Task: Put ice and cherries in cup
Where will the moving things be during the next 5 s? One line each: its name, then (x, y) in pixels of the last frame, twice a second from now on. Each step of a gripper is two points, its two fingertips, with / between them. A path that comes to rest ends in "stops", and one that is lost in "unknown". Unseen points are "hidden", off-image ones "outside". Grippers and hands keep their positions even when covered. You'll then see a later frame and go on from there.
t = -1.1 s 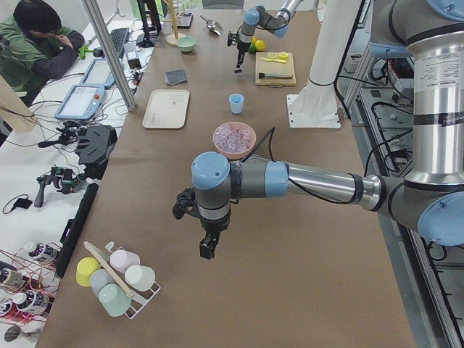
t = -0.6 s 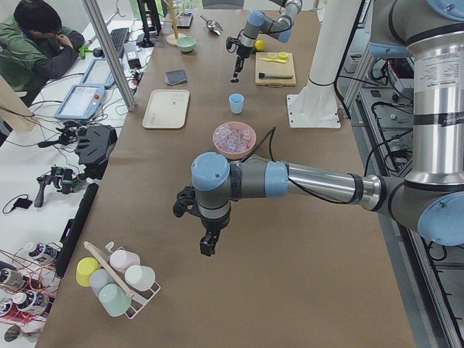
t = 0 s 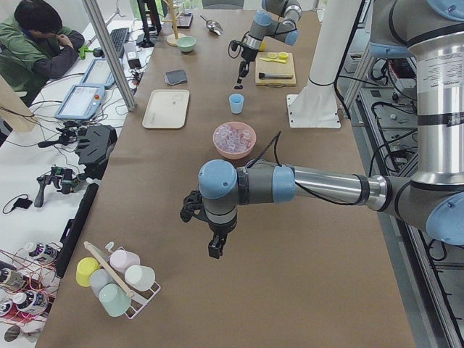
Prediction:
dark cherries: (239, 87) (238, 91) (237, 96) (236, 100) hidden hidden hidden hidden hidden hidden hidden
robot's left gripper: (220, 253)/(230, 227) (223, 255)/(233, 229) (223, 256)/(233, 230) (223, 256)/(233, 230) (224, 257)/(234, 231) (228, 260)/(234, 233) (233, 264)/(238, 237) stops
robot's right gripper: (240, 85)/(240, 85) (239, 88)/(239, 88) (239, 91)/(239, 90) (240, 93)/(240, 91) (244, 93)/(241, 87) (243, 87)/(240, 81) (232, 63)/(229, 57) (223, 36)/(219, 28) (234, 16)/(228, 8) (244, 13)/(241, 6) (246, 7)/outside

